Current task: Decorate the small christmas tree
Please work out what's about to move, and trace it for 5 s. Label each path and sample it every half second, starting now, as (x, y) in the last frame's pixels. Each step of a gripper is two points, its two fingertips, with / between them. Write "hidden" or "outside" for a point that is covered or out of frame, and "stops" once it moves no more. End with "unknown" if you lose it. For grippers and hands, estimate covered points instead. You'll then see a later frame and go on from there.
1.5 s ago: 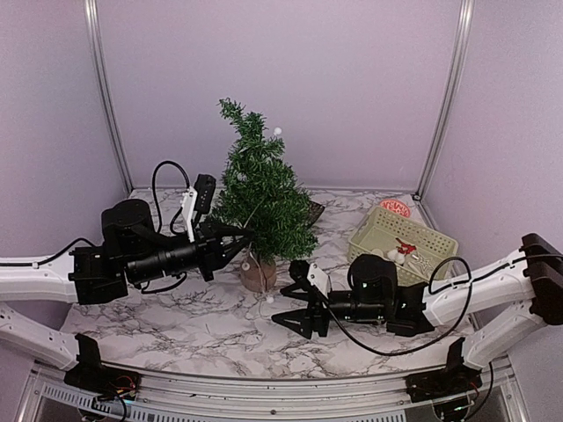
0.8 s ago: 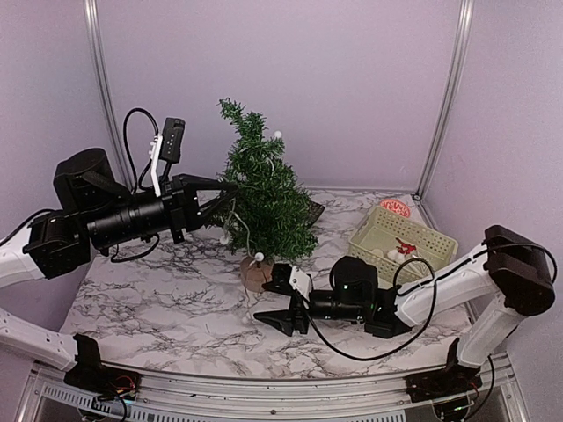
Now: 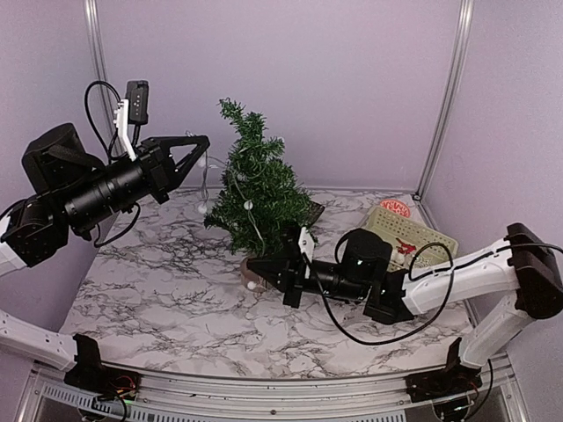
white globe string lights: (264, 242) (275, 220) (286, 198) (281, 181) (278, 173) (286, 180) (306, 188) (324, 191) (341, 195) (338, 193) (325, 204)
robot's left gripper: (208, 141)/(208, 141) (197, 131)/(197, 131) (174, 128)/(174, 128) (164, 117)/(164, 117) (155, 112)/(155, 112) (168, 109)/(169, 109) (218, 127)/(218, 126) (224, 128)/(228, 122) (214, 129)/(219, 120) (197, 115)/(205, 107) (209, 120)/(216, 121)
robot's right gripper: (248, 265)/(248, 265) (288, 180)/(288, 180) (326, 90)/(326, 90) (308, 50)/(308, 50) (314, 46)/(314, 46) (326, 61)/(326, 61) (365, 79)/(365, 79) (394, 84)/(394, 84) (409, 66)/(409, 66) (404, 58)/(404, 58) (364, 81)/(364, 81)

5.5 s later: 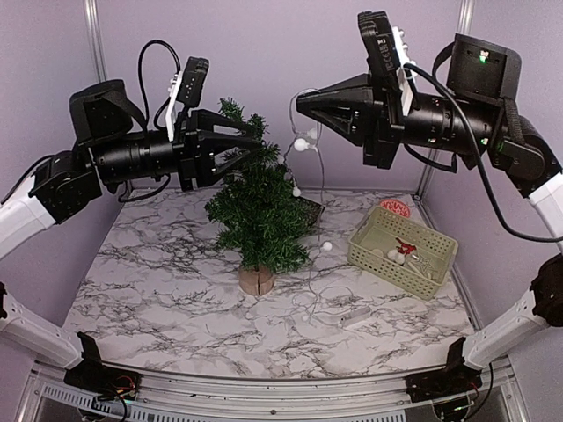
white globe string lights: (308, 218) (300, 228) (289, 242) (281, 244) (278, 239) (276, 240) (277, 243) (284, 246) (304, 240) (301, 240) (292, 236)
robot's left gripper: (256, 132)/(261, 147) (275, 131)/(281, 148) (271, 145)/(271, 145) (249, 154)/(249, 155) (242, 139)/(242, 139) (240, 144)/(240, 144) (224, 159)/(224, 159) (228, 171)/(228, 171) (289, 157)/(289, 157) (284, 180)/(284, 180) (215, 153)/(215, 153)
robot's right gripper: (298, 103)/(298, 103) (280, 131)/(280, 131) (266, 166)/(268, 154) (319, 218)/(333, 182) (306, 312)/(316, 287) (280, 336)/(285, 316) (280, 312)/(280, 312) (320, 269)/(320, 269) (336, 265)/(336, 265) (342, 259)/(342, 259) (358, 220)/(358, 220)

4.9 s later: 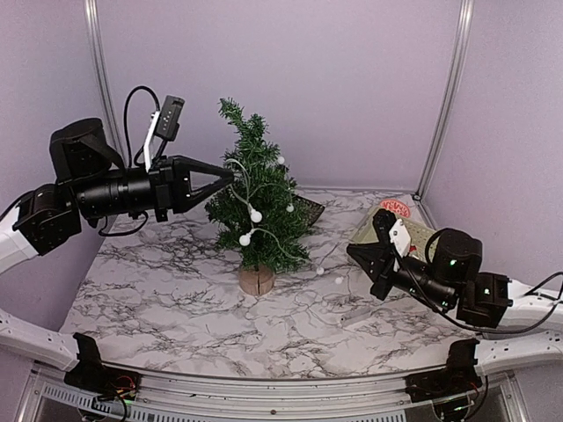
white globe string lights: (290, 246) (295, 212) (297, 207) (290, 208) (301, 214) (304, 216) (299, 217) (298, 216) (293, 209) (277, 194) (271, 187)
robot's left gripper: (233, 176)/(233, 176) (196, 170)/(196, 170) (206, 194)/(210, 194) (196, 198)/(208, 209) (193, 239)/(207, 259) (212, 219)/(222, 242) (273, 206)/(284, 226) (285, 219)/(293, 233) (278, 222)/(278, 222) (185, 158)/(185, 158) (175, 156)/(176, 156)
robot's right gripper: (349, 248)/(349, 248) (372, 128)/(372, 128) (352, 82)/(352, 82) (324, 71)/(324, 71) (318, 62)/(318, 62) (306, 69)/(306, 69) (294, 70)/(294, 70) (293, 68)/(293, 68) (299, 63)/(299, 63) (323, 54)/(323, 54) (319, 57)/(319, 57)

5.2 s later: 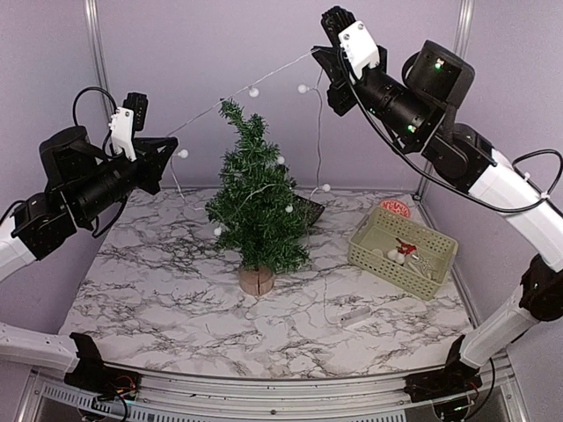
white globe string lights: (270, 186) (274, 184) (278, 182) (287, 191) (294, 194) (295, 198) (294, 201) stops
robot's left gripper: (175, 142)/(175, 142) (173, 102)/(173, 102) (196, 107)/(196, 107) (228, 128)/(228, 128) (216, 133)/(227, 132) (206, 143)/(220, 141) (211, 155)/(223, 151) (213, 163)/(216, 150) (216, 156)/(214, 149) (209, 157)/(199, 134) (186, 150)/(173, 127)
robot's right gripper: (315, 51)/(315, 51) (318, 38)/(318, 38) (320, 62)/(320, 62) (344, 106)/(344, 106) (372, 129)/(372, 129) (378, 146)/(378, 146) (380, 154)/(380, 154) (380, 149)/(380, 149) (372, 149)/(372, 149) (375, 148)/(375, 148) (379, 147)/(379, 147)

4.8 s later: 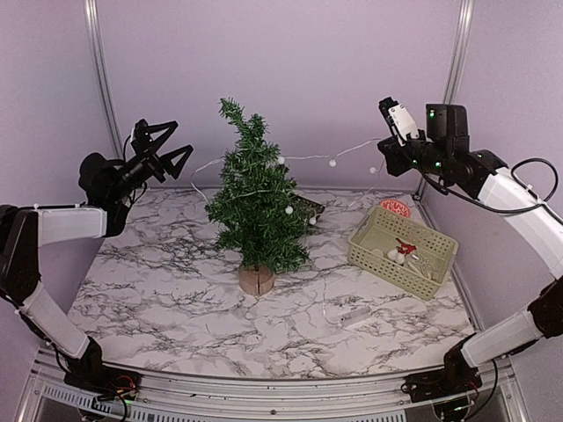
white globe string lights: (293, 202) (296, 201) (299, 200) (298, 200) (298, 201) (301, 201) (318, 216) (319, 216) (322, 209) (317, 211) (303, 222)
robot's left gripper: (191, 148)/(176, 125) (167, 151)/(165, 129) (164, 164)/(174, 153) (200, 159)/(205, 155) (219, 156)/(219, 155) (225, 154)/(225, 154) (227, 166)/(232, 162) (199, 165)/(209, 160) (178, 161)/(189, 156) (169, 154)/(179, 152) (193, 158)/(201, 165)
robot's right gripper: (380, 146)/(380, 146) (382, 143)/(382, 143) (400, 154)/(400, 154) (393, 156)/(393, 156) (389, 145)/(389, 145) (388, 152)/(388, 152) (414, 159)/(414, 159) (410, 154)/(410, 154) (420, 100)/(420, 100) (404, 100)/(404, 100) (346, 116)/(346, 116)

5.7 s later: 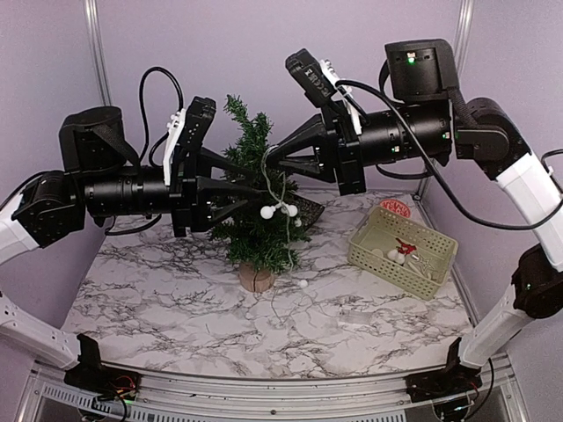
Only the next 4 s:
white globe string lights: (283, 236) (273, 232) (261, 227) (258, 231) (259, 238) stops
robot's left gripper: (256, 177)/(261, 196) (261, 184)/(261, 184) (200, 153)/(200, 153) (191, 172)/(191, 172) (187, 196)/(194, 195) (162, 211)/(179, 210) (171, 259)/(182, 270) (174, 255)/(186, 268) (176, 240)/(189, 256)
robot's right gripper: (266, 162)/(266, 162) (250, 172)/(250, 172) (303, 211)/(312, 181) (313, 251)/(323, 231) (314, 247)/(324, 228) (318, 259)/(328, 238) (307, 300)/(312, 280) (290, 331)/(291, 308) (294, 311)/(294, 311)

